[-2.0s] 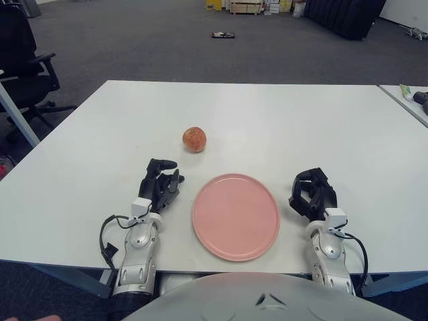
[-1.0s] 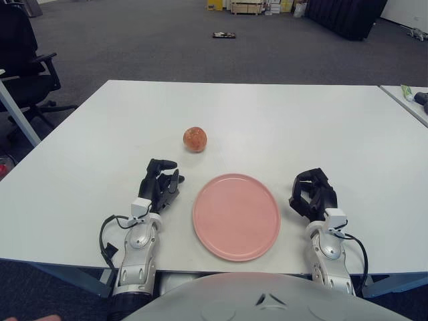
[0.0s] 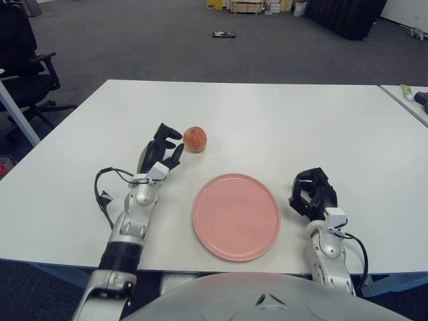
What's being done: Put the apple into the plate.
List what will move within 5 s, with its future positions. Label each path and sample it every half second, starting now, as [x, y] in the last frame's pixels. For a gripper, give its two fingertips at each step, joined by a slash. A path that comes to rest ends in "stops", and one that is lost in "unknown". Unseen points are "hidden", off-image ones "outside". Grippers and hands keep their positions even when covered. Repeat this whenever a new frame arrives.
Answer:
left gripper: [183, 144]/[181, 137] [192, 141]/[183, 116] [200, 144]/[186, 104] [203, 147]/[191, 103] [205, 150]/[198, 107] [205, 154]/[199, 113] [205, 152]/[199, 115] [204, 151]/[200, 117] [203, 152]/[201, 123] [200, 154]/[203, 126] [197, 154]/[204, 128]

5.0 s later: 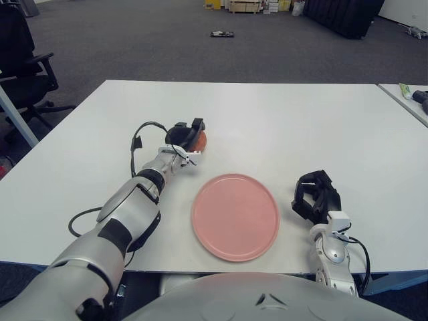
red apple: [195, 140] [193, 141] [191, 140] [191, 140] [192, 139] [194, 130] [199, 123] [214, 144] [229, 165] [232, 194] [237, 211]
left gripper: [197, 154]/[204, 128] [193, 155]/[200, 128] [192, 155]/[197, 127] [192, 154]/[196, 127] [192, 153]/[197, 126] [194, 143]/[198, 116] [198, 137]/[203, 107] [211, 157]/[223, 128] [224, 178]/[243, 148] [225, 199]/[247, 179] [226, 204]/[247, 193]

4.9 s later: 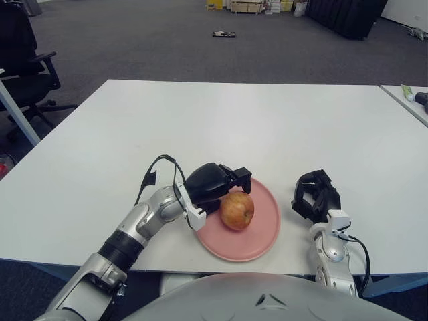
red apple: [237, 210] [237, 216] [235, 219] [240, 219] [238, 214] [236, 210] [239, 211] [236, 216] [239, 211] [241, 214] [239, 219]
left gripper: [226, 204]/[248, 192] [226, 204]/[244, 197] [226, 205]/[243, 200] [229, 198]/[244, 184] [225, 169]/[235, 144] [193, 143]/[201, 121] [157, 133]/[165, 119] [164, 145]/[170, 137] [181, 160]/[181, 152] [188, 167]/[187, 157] [189, 168]/[187, 158]

